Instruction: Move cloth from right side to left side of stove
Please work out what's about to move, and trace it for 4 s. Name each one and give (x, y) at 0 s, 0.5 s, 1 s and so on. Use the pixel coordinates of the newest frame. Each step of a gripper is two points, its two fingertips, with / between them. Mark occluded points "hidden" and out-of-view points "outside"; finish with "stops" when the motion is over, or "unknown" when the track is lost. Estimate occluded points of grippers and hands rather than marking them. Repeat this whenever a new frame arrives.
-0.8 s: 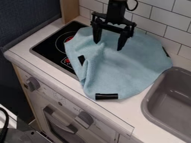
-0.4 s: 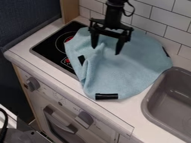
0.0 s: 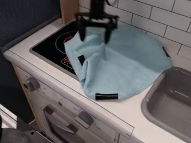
light blue cloth: (116, 60) (116, 60) (116, 60) (116, 60) (117, 60) (105, 59) (83, 52) (73, 50) (73, 50)
black robot gripper: (82, 41)/(106, 43) (73, 46)/(95, 48) (63, 52)/(84, 52) (61, 54)/(79, 54) (68, 53)/(75, 53) (55, 48)/(61, 48) (35, 43)/(40, 44) (23, 38)/(35, 37) (18, 28)/(39, 26)

